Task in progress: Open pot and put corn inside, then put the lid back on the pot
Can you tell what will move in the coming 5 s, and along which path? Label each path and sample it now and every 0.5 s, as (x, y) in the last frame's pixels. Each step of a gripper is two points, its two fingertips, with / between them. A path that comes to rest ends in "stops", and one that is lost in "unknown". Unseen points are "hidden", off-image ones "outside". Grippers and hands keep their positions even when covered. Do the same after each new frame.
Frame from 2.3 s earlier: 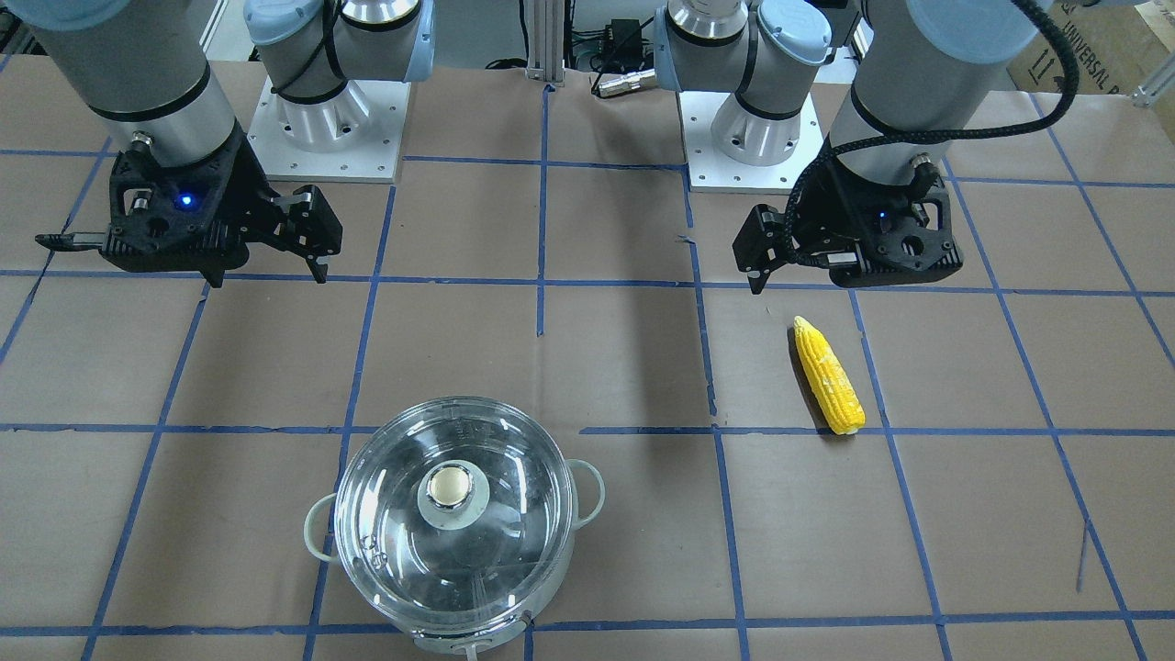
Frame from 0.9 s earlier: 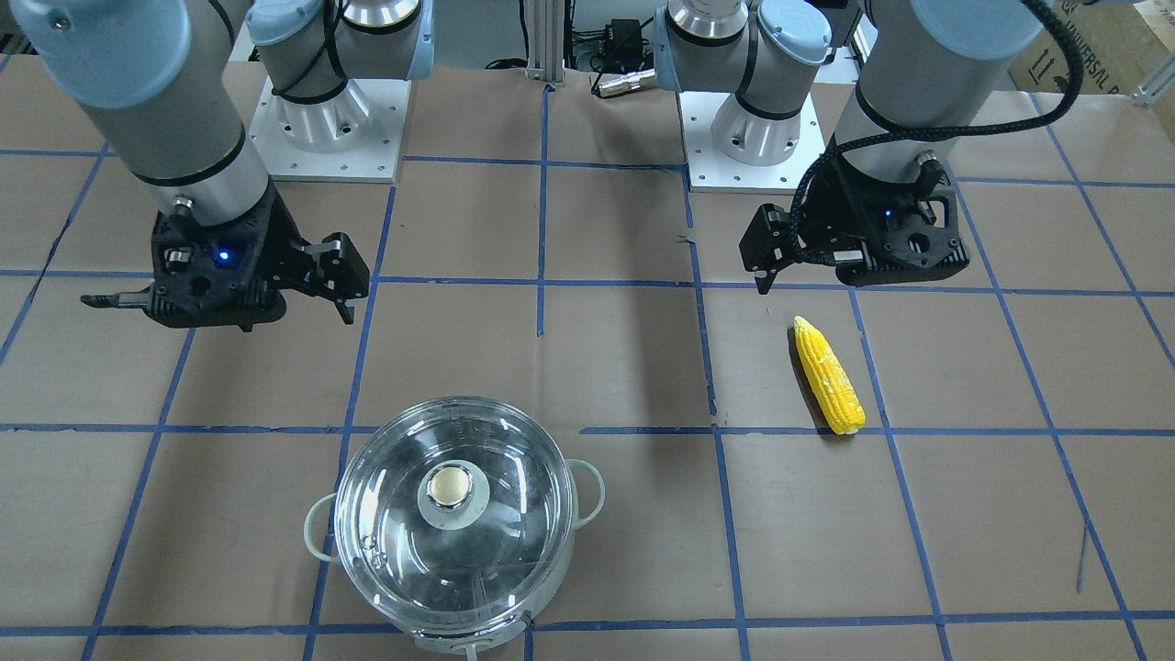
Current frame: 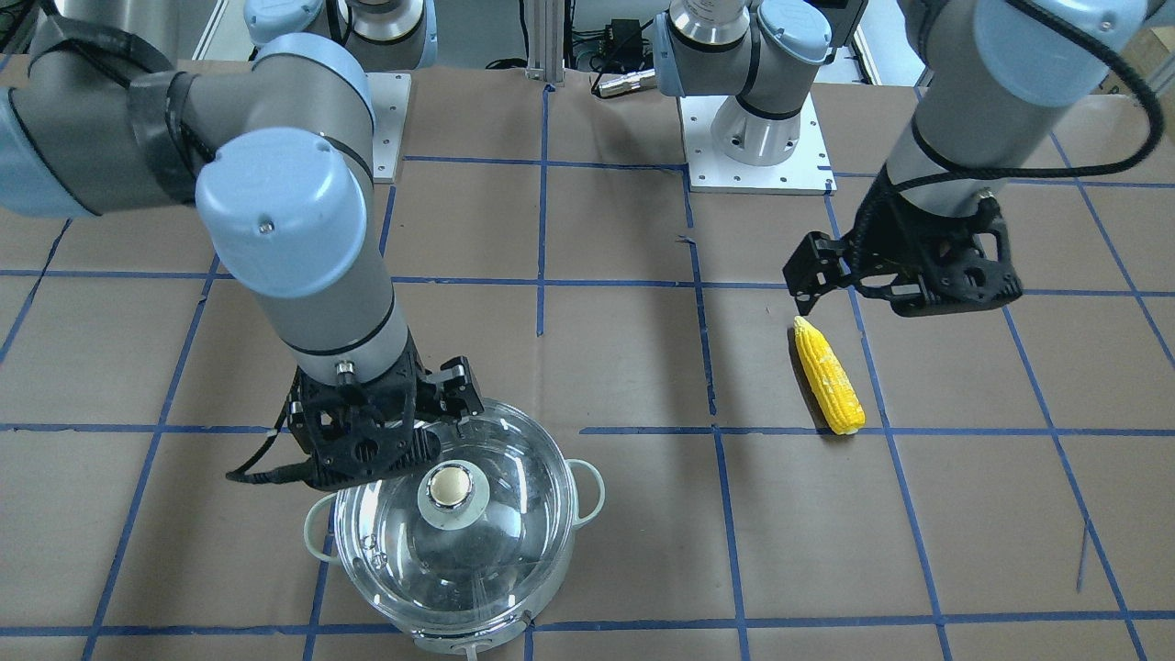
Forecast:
glass pot lid: (455, 509) (455, 509) (455, 509) (455, 509) (455, 509) (419, 504) (369, 498) (248, 483) (98, 466) (47, 460) (37, 459)
yellow corn cob: (828, 376) (828, 376) (828, 376) (828, 376) (828, 376) (827, 376) (826, 376) (825, 377) (823, 378) (805, 366) (780, 349)
robot's left gripper: (910, 311)/(826, 318) (977, 337)/(904, 345) (952, 365)/(890, 385) (918, 381)/(861, 405) (887, 386)/(830, 412) (867, 392)/(811, 414) (875, 401)/(819, 420) (871, 412)/(830, 426) (862, 417)/(839, 426) (876, 408)/(862, 413) (821, 387)/(805, 393)
robot's right gripper: (456, 451)/(365, 472) (476, 496)/(390, 519) (494, 492)/(412, 516) (487, 493)/(412, 515) (477, 492)/(419, 510) (467, 488)/(420, 502) (429, 474)/(374, 488) (234, 456)/(166, 474) (59, 427)/outside stops

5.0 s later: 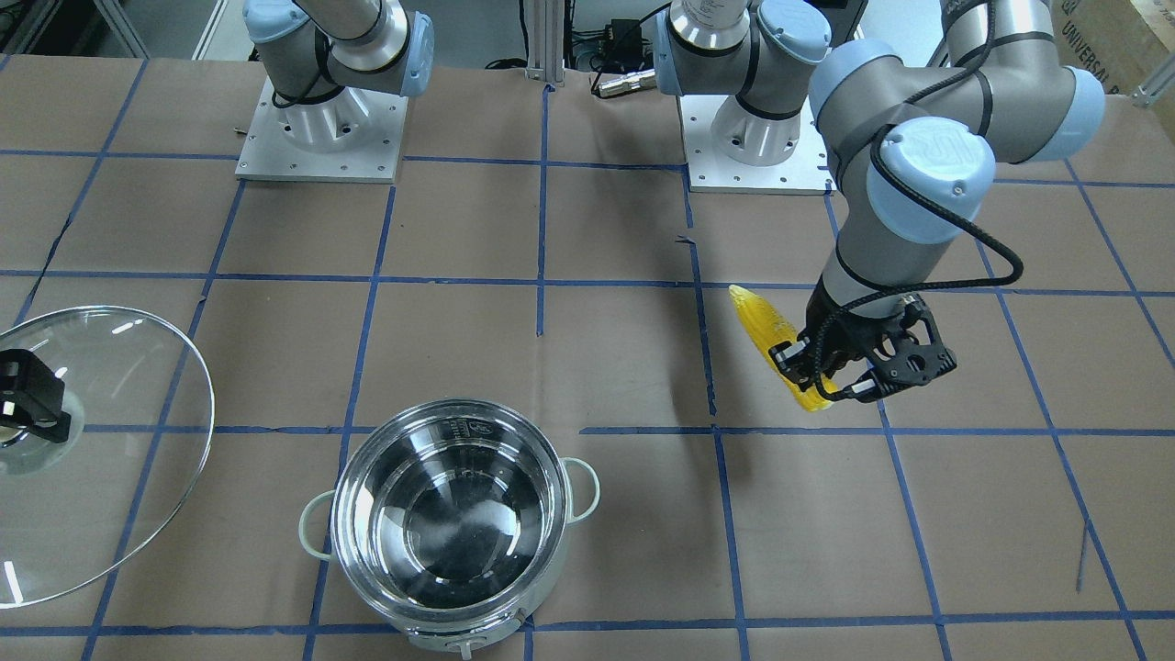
yellow corn cob: (780, 349) (661, 361) (562, 384) (514, 437) (502, 469) (496, 498) (468, 524) (472, 521) stops
robot's left gripper: (821, 387)/(805, 393) (712, 372)/(696, 377) (593, 423)/(574, 429) (543, 485)/(524, 493) (537, 518)/(518, 526) (569, 518)/(500, 547) (630, 516)/(544, 547) (850, 473)/(764, 499) (989, 373)/(904, 398) (966, 309)/(881, 326) (952, 286)/(868, 301)
robot's right gripper: (56, 431)/outside (53, 431)/outside (54, 434)/outside (54, 434)/outside (53, 433)/outside (56, 433)/outside (58, 434)/outside (59, 434)/outside (63, 435)/outside (63, 437)/outside (43, 452)/outside

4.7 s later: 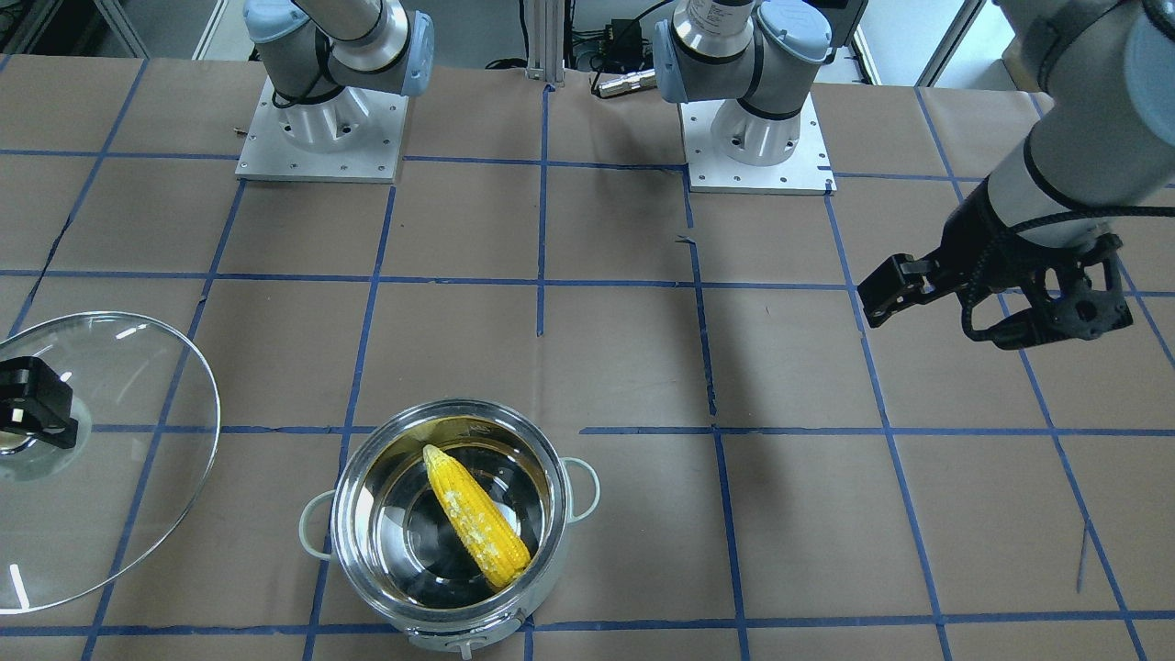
glass pot lid: (40, 463) (28, 479) (24, 487) (27, 487) (26, 488) (111, 500) (231, 516) (349, 522) (435, 515) (447, 504) (456, 501)
robot's left gripper: (951, 300)/(867, 315) (958, 283)/(873, 299) (937, 285)/(850, 297) (919, 294)/(833, 305) (880, 295)/(795, 304) (875, 297)/(791, 306) (878, 295)/(793, 304) (880, 297)/(794, 305) (883, 297)/(798, 305) stops
robot's right gripper: (60, 439)/outside (37, 459)/outside (41, 459)/outside (45, 457)/outside (46, 461)/outside (47, 458)/outside (152, 479)/(83, 491) (399, 505)/(341, 513) (459, 493)/(408, 502) (472, 485)/(422, 494) (482, 488)/(433, 497)

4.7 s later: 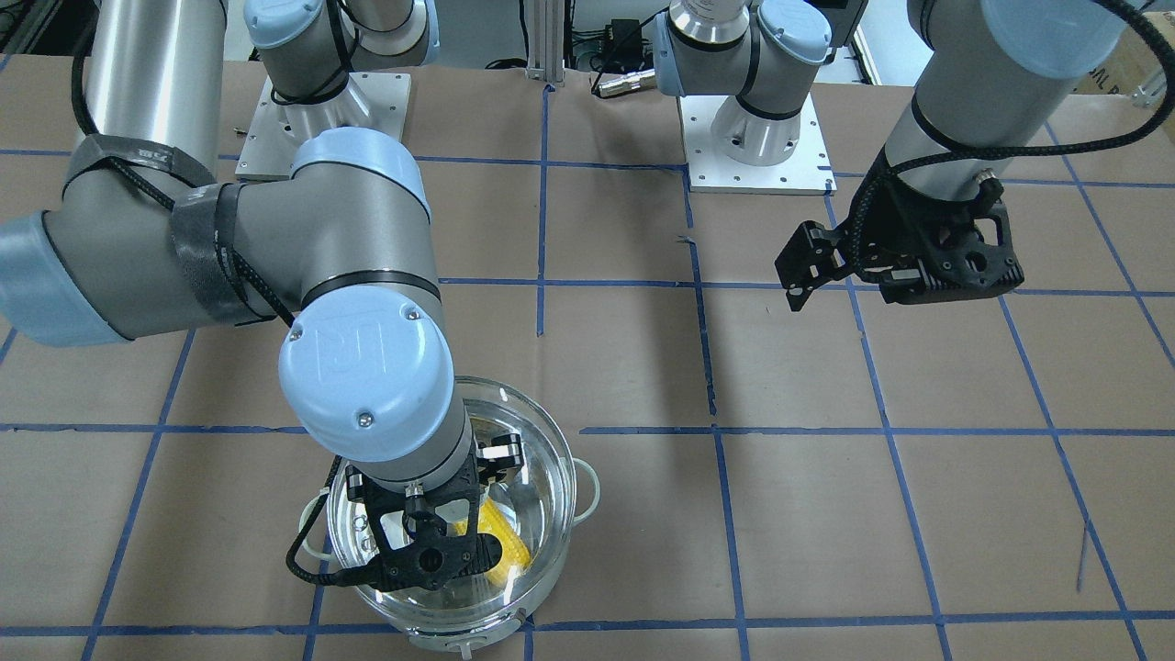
robot's left gripper: (883, 299)/(798, 306) (890, 300)/(804, 308) (888, 300)/(803, 309) (890, 299)/(805, 308) (903, 297)/(816, 308) stops
robot's right gripper: (478, 485)/(428, 494) (487, 492)/(439, 501) (483, 494)/(435, 504) (474, 496)/(426, 506) (468, 494)/(421, 504) (468, 490)/(421, 501) (468, 489)/(420, 500) (482, 487)/(395, 505) (432, 532)/(336, 550) (385, 424)/(287, 445) (349, 292)/(254, 307)

